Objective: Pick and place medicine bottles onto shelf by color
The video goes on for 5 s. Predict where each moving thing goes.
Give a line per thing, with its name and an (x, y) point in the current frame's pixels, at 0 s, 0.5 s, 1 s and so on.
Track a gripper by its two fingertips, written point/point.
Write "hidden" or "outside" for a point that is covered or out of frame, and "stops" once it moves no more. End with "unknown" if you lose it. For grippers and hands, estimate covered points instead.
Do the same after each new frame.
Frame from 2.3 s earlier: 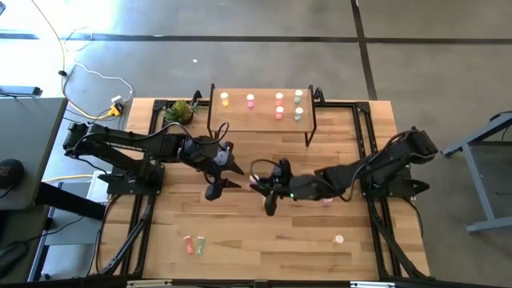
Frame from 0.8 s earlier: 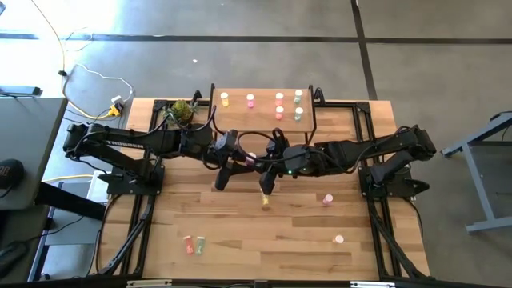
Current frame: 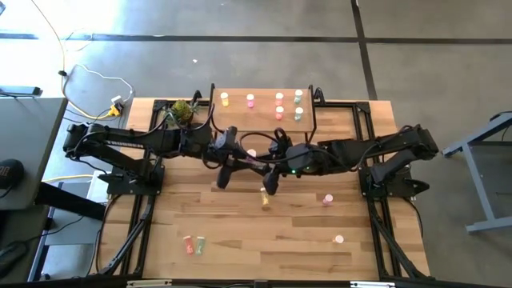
pink bottle with white cap: (251, 156) (252, 149) (253, 144) (255, 138) (256, 133) (257, 130) (257, 130) (257, 130) (257, 130) (258, 127) (261, 112)
robot's left gripper: (256, 160)/(256, 165) (257, 153)/(257, 158) (258, 144)/(259, 149) (259, 139)/(259, 144) (262, 136)/(263, 141) (261, 134)/(262, 138) (261, 134)/(262, 138) (261, 134)/(262, 138) (261, 134)/(262, 139) (260, 131)/(261, 142) (247, 122)/(249, 134)
robot's right gripper: (251, 167)/(255, 159) (265, 149)/(268, 139) (267, 120)/(269, 110) (269, 102)/(270, 92) (261, 114)/(262, 105) (254, 129)/(254, 120) (253, 134)/(253, 125) (253, 135)/(252, 127) (253, 134)/(253, 129) (254, 133)/(254, 128) (258, 115)/(258, 109)

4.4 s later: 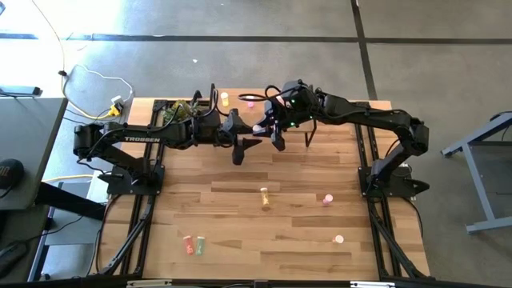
pink bottle with white cap: (258, 130) (260, 115) (263, 99) (260, 97) (254, 105) (251, 108) (250, 113) stops
robot's left gripper: (261, 132)/(262, 141) (250, 125)/(252, 136) (235, 115)/(238, 127) (229, 116)/(232, 128) stops
robot's right gripper: (253, 134)/(253, 129) (258, 121)/(258, 115) (261, 90)/(263, 84) (254, 103)/(255, 98) (248, 111)/(249, 106) (248, 109)/(250, 104) (246, 115)/(248, 111) (247, 115)/(248, 110) (247, 114)/(248, 110) (246, 115)/(248, 108) (246, 112)/(248, 105)

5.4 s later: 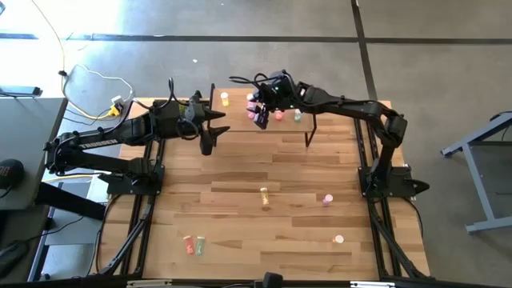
robot's left gripper: (226, 115)/(230, 127) (224, 126)/(228, 137) (213, 159)/(218, 167) (198, 186)/(203, 193) (192, 196)/(197, 204) (192, 196)/(197, 204) (194, 194)/(200, 202) (196, 198)/(202, 206) (197, 198)/(203, 207) (198, 201)/(204, 208) (204, 205)/(209, 212)
robot's right gripper: (247, 109)/(250, 102) (257, 122)/(260, 115) (264, 142)/(266, 135) (264, 149)/(267, 142) (279, 172)/(284, 166) (298, 191)/(303, 184) (310, 205)/(316, 198) (321, 221)/(327, 214) (337, 236)/(344, 230) (345, 247)/(350, 240) (347, 256)/(350, 248)

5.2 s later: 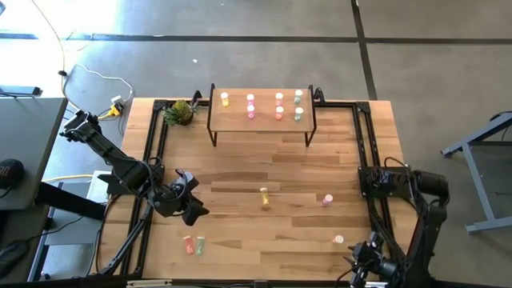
yellow bottle with white cap: (338, 239) (338, 239) (338, 239) (337, 239) (337, 239) (334, 240) (329, 241) (306, 236) (276, 228) (260, 196) (245, 163)
robot's left gripper: (204, 205)/(209, 212) (206, 207)/(211, 214) (205, 209)/(209, 216) (205, 209)/(209, 217) (205, 209)/(209, 217) (205, 209)/(209, 217) (207, 204)/(212, 213) (217, 202)/(218, 213) (222, 195)/(223, 208) (222, 176)/(224, 188) (219, 143)/(222, 154)
robot's right gripper: (345, 256)/(349, 248) (342, 252)/(347, 244) (336, 254)/(344, 245) (332, 243)/(341, 235) (331, 239)/(338, 233) (333, 239)/(337, 236) (322, 244)/(326, 240) (301, 241)/(304, 237) (273, 240)/(274, 235) (251, 214)/(252, 209) (237, 173)/(238, 169)

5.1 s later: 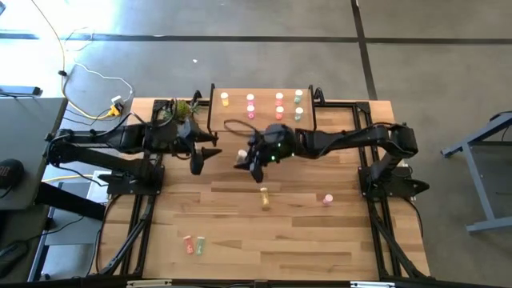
robot's left gripper: (219, 139)/(222, 150) (221, 135)/(224, 146) (224, 133)/(226, 143) (233, 146)/(234, 156) (239, 159)/(239, 168) stops
robot's right gripper: (234, 167)/(235, 163) (229, 154)/(229, 150) (229, 156)/(229, 153) (233, 169)/(233, 165) (233, 170)/(234, 166) (234, 174)/(234, 170) (232, 173)/(233, 169) stops

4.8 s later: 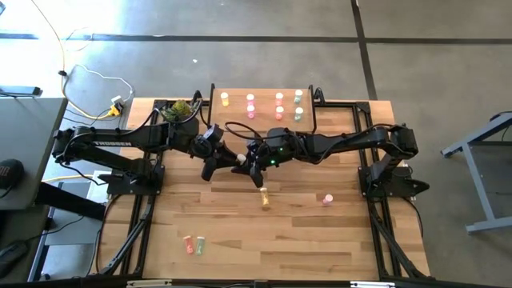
yellow bottle with white cap: (240, 161) (240, 161) (239, 161) (234, 162) (234, 162) (234, 159) (231, 156) (229, 153) (229, 150) (229, 146) (229, 142)
robot's left gripper: (241, 160)/(241, 164) (241, 160)/(241, 164) (240, 162)/(239, 165) (235, 164)/(234, 168) (234, 164)/(233, 167) (235, 159)/(234, 167) (237, 155)/(236, 163) (238, 154)/(237, 161) (229, 140)/(228, 148) (236, 141)/(235, 149) (236, 143)/(236, 147)
robot's right gripper: (232, 169)/(232, 165) (233, 170)/(233, 167) (233, 170)/(234, 167) (234, 171)/(235, 168) (234, 171)/(235, 167) (234, 169)/(234, 166) (231, 167)/(231, 163) (228, 163)/(228, 160) (225, 153)/(225, 149) stops

